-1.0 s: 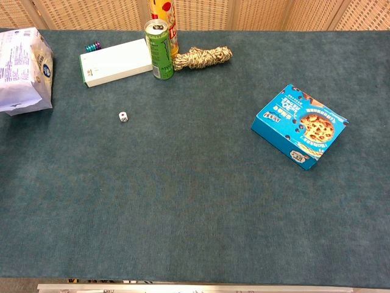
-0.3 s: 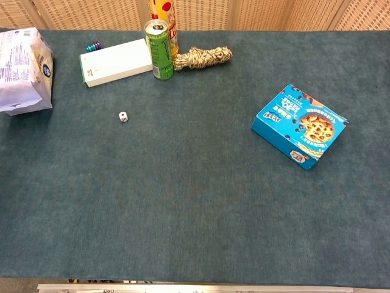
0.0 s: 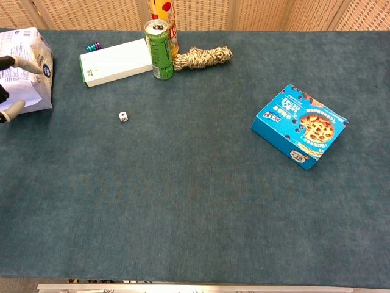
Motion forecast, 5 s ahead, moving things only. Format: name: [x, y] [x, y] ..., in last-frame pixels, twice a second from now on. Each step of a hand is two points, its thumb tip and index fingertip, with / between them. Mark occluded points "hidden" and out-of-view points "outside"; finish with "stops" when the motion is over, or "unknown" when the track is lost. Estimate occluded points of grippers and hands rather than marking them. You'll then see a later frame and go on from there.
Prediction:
small white die: [123, 117] [123, 117] [123, 117] [123, 117] [122, 117] [114, 119] [105, 124] [105, 124] [105, 124] [111, 128] [114, 129]
left robot hand: [24, 103]/[41, 73] [82, 120]/[104, 107] [107, 126]/[128, 112] [116, 125]/[135, 111] [114, 126]/[133, 114] [103, 129]/[122, 117] [88, 133]/[108, 121] [83, 127]/[103, 115] [83, 132]/[103, 121] [87, 138]/[108, 126] [81, 127]/[101, 111]

